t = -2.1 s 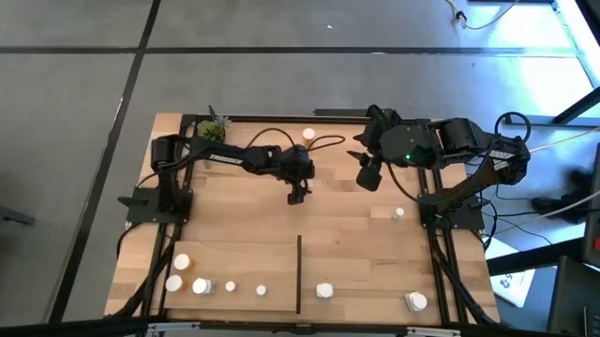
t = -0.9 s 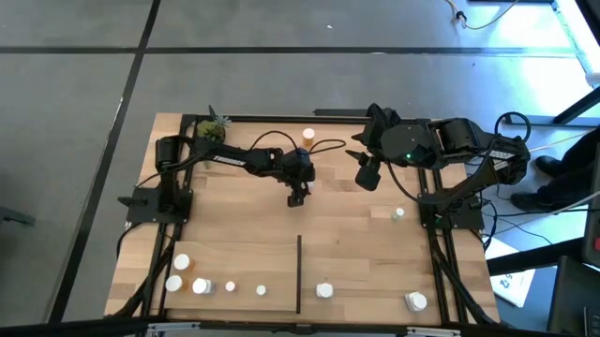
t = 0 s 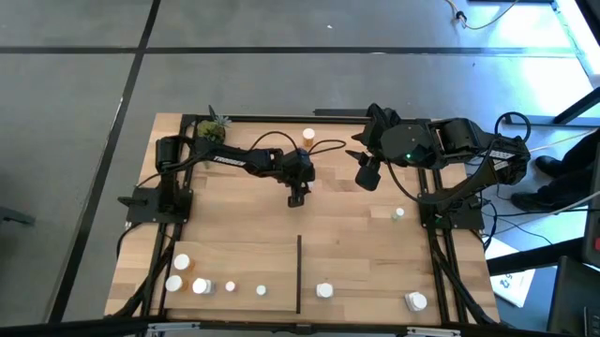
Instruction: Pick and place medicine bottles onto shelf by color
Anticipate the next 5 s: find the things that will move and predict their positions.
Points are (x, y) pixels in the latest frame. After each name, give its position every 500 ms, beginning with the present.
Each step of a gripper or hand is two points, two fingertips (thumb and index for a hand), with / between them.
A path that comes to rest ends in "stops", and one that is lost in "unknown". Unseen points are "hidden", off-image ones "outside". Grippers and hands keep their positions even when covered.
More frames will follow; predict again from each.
small pink bottle with white cap: (309, 186) (309, 186) (299, 181) (276, 185) (252, 212) (234, 237) (229, 253) (233, 260) (234, 263) stops
robot's left gripper: (310, 183)/(310, 192) (310, 185)/(310, 191) (300, 181)/(300, 186) (274, 182)/(275, 187) (253, 212)/(255, 217) (233, 239)/(235, 244) (230, 253)/(233, 258) (234, 259)/(238, 264) stops
robot's right gripper: (346, 151)/(352, 139) (347, 151)/(352, 139) (346, 151)/(352, 139) (340, 162)/(343, 149) (340, 181)/(338, 167) (347, 202)/(341, 189) (345, 202)/(340, 189) (355, 217)/(347, 205) stops

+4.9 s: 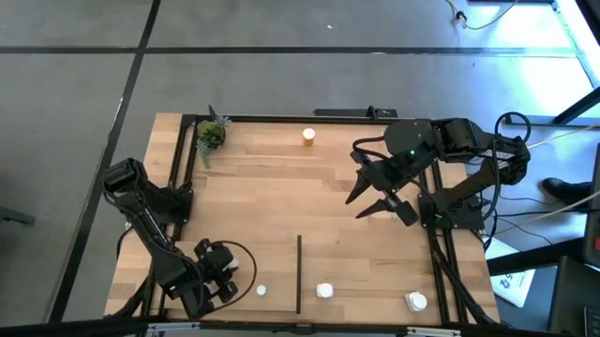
hand on the left: outside outside outside outside outside (485, 20)/(476, 29) (384, 22)/(380, 31) (305, 63)/(310, 69) (205, 60)/(208, 67) (105, 57)/(107, 66) (25, 55)/(26, 65)

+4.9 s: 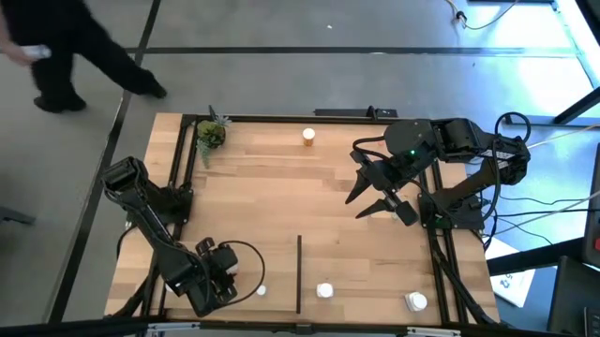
robot's left gripper: (230, 261)/(236, 274) (229, 262)/(235, 275) (224, 257)/(230, 271) (226, 235)/(233, 248) (236, 188)/(242, 202) (244, 165)/(249, 178) (243, 157)/(249, 169) stops
robot's right gripper: (356, 218)/(347, 205) (356, 218)/(347, 205) (356, 218)/(347, 205) (356, 218)/(347, 205) (356, 218)/(347, 205) (355, 217)/(347, 205) (353, 207)/(349, 195) (380, 198)/(388, 191) (400, 210)/(410, 206) (399, 217)/(408, 212) (397, 217)/(405, 212)

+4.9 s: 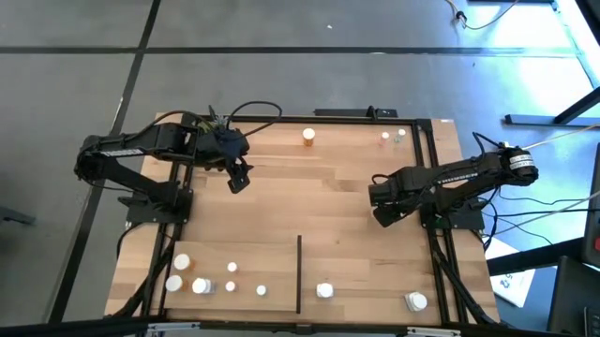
robot's left gripper: (247, 155)/(253, 167) (247, 155)/(253, 167) (247, 155)/(253, 167) (247, 155)/(253, 167) (247, 155)/(253, 167) (246, 156)/(252, 168) (246, 163)/(251, 176) (243, 168)/(247, 181) stops
robot's right gripper: (398, 217)/(406, 212) (396, 213)/(404, 208) (396, 217)/(405, 213) (396, 216)/(401, 213) (372, 207)/(377, 204) (342, 186)/(346, 182) (311, 184)/(313, 179) (307, 191)/(308, 186) (305, 191)/(307, 186) (305, 192)/(307, 187) (310, 195)/(312, 190)

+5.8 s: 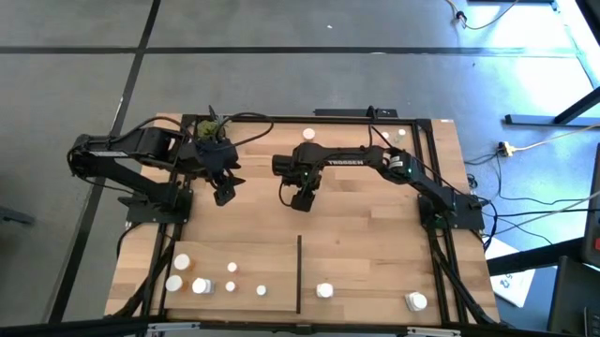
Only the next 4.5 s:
robot's left gripper: (240, 168)/(244, 181) (240, 168)/(244, 181) (239, 167)/(243, 180) (255, 177)/(258, 190) (282, 181)/(282, 194) (304, 184)/(303, 197) (311, 185)/(310, 197) stops
robot's right gripper: (309, 200)/(312, 192) (308, 195)/(312, 187) (308, 182)/(311, 173) (324, 162)/(328, 151) (346, 153)/(349, 141) (353, 150)/(356, 137) stops

